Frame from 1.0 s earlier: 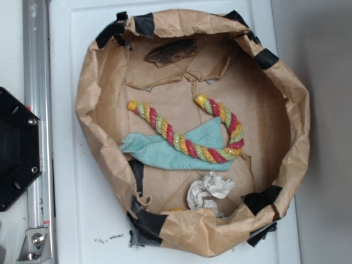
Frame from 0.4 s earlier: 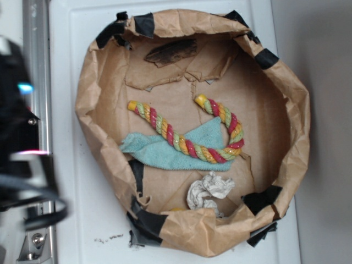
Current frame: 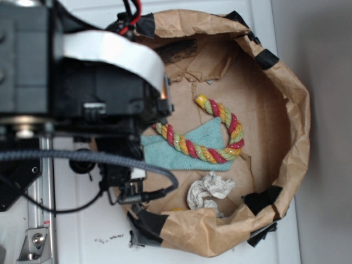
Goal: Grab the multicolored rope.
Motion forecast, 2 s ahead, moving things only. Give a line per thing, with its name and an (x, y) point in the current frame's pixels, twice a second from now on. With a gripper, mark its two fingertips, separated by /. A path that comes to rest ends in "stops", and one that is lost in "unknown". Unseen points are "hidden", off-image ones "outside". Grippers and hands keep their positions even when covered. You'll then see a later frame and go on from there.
black robot gripper: (137, 80)/(137, 124) (142, 84)/(163, 92) (168, 91)/(202, 77) (209, 123)/(244, 113) (218, 138)/(251, 131)

